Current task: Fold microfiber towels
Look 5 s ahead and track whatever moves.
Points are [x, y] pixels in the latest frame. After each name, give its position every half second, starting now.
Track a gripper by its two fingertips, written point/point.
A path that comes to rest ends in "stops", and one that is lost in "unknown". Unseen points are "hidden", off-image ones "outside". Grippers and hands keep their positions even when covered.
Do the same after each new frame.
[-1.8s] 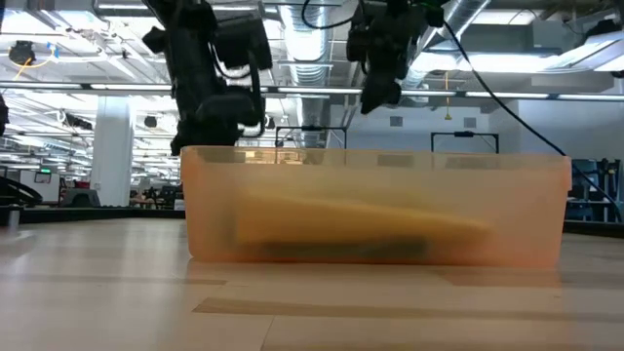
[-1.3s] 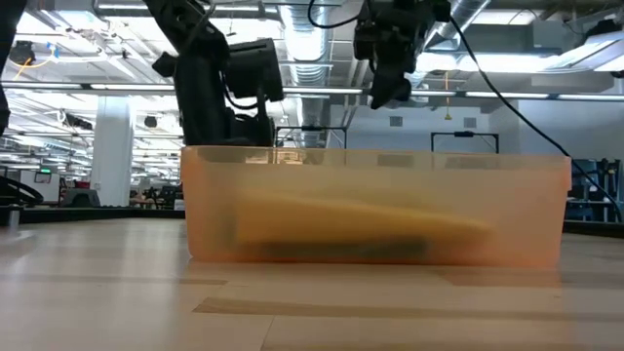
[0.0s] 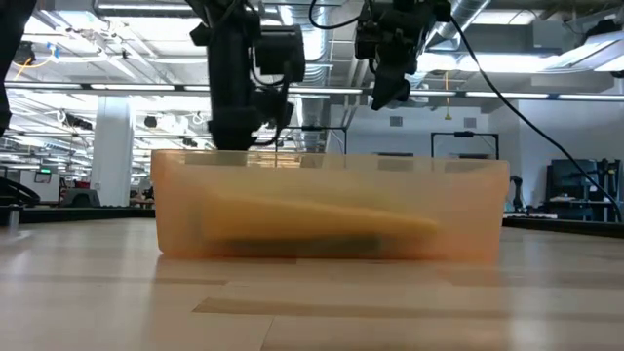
robot's left gripper: [236, 190]/[236, 190] [286, 181]/[286, 181] [353, 167]/[353, 167] [383, 168]/[383, 168] [394, 164]/[394, 164] [402, 157]/[406, 158] [347, 134]/[354, 133] [312, 83]/[321, 80] stops
robot's right gripper: [375, 96]/[374, 109] [387, 98]/[386, 108] [406, 96]/[405, 103] [418, 73]/[417, 81] [422, 68]/[420, 76] [422, 68]/[420, 76] [438, 98]/[432, 105] [415, 148]/[407, 150] [418, 184]/[410, 181] [404, 190]/[401, 185] [416, 186]/[417, 186]

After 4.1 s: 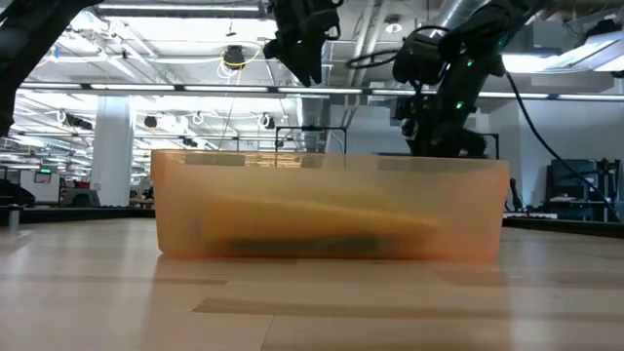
robot's right gripper: [417, 189]/[409, 185] [400, 182]/[399, 178] [414, 185]/[415, 185] [441, 195]/[442, 195] [436, 186]/[438, 187] [461, 193]/[464, 193] [456, 191]/[467, 194] [377, 151]/[387, 161] [376, 197]/[386, 204] [407, 201]/[415, 204] [435, 199]/[442, 199]

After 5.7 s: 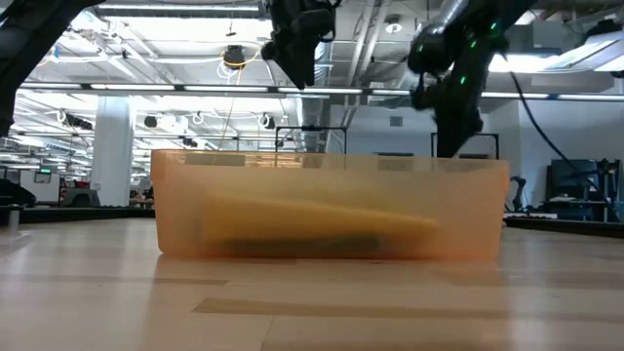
robot's left gripper: [302, 90]/[310, 86] [348, 161]/[361, 154] [357, 210]/[374, 203] [360, 210]/[377, 205] [357, 218]/[375, 213] [383, 227]/[401, 220] [375, 237]/[392, 233] [378, 229]/[379, 229] [369, 211]/[370, 211] [365, 191]/[365, 190] [335, 192]/[335, 192]
robot's right gripper: [440, 164]/[444, 166] [441, 102]/[443, 108] [444, 89]/[444, 96] [444, 89]/[445, 97] [445, 89]/[445, 97] [445, 90]/[445, 97] [446, 91]/[446, 98] [458, 96]/[455, 102] [469, 134]/[461, 138] [466, 187]/[444, 186] [418, 215]/[403, 208]

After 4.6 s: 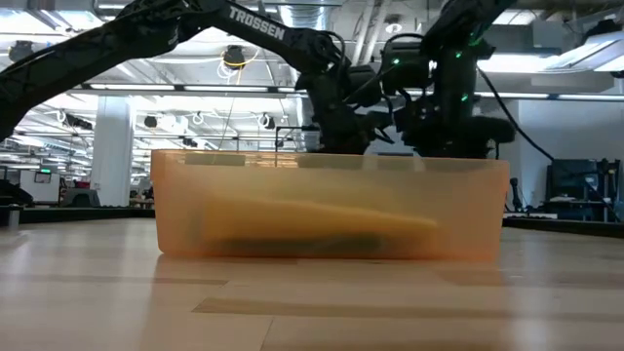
green microfiber towel: hidden hidden hidden hidden [358, 179] [362, 149] [366, 119] [357, 139] [337, 156] [323, 168] [320, 173]
robot's left gripper: [360, 189]/[360, 189] [334, 191]/[334, 191] [323, 192]/[323, 192] [320, 191]/[320, 191] [317, 168]/[317, 168] [307, 124]/[307, 124] [294, 99]/[294, 99] [268, 110]/[268, 110] [250, 127]/[252, 123] [249, 130]/[255, 121] [256, 58]/[259, 47]
robot's right gripper: [456, 195]/[435, 193] [413, 219]/[399, 211] [392, 222]/[381, 213] [387, 218]/[385, 216] [394, 179]/[394, 178] [392, 127]/[392, 127] [403, 106]/[402, 106] [407, 127]/[405, 128] [424, 138]/[415, 138] [433, 129]/[409, 132] [433, 58]/[421, 64]

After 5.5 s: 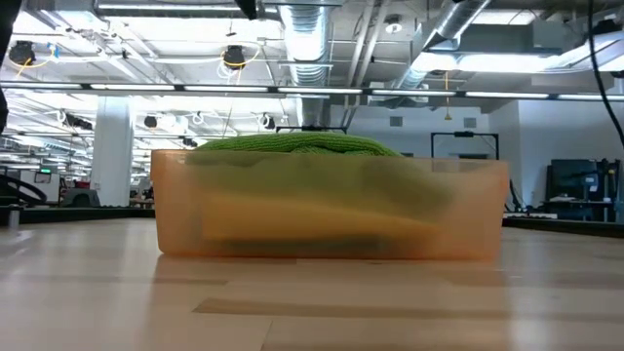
robot's left gripper: [251, 20]/[251, 20] outside [183, 6]/[183, 6] [145, 32]/[145, 32] [143, 53]/[143, 53] [143, 55]/[143, 55] [162, 80]/[162, 80] [169, 101]/[169, 101] stops
robot's right gripper: [454, 1]/[453, 2] outside outside [490, 34]/[490, 35] [498, 65]/[497, 66] [478, 96]/[478, 97] [476, 100]/[476, 102] stops

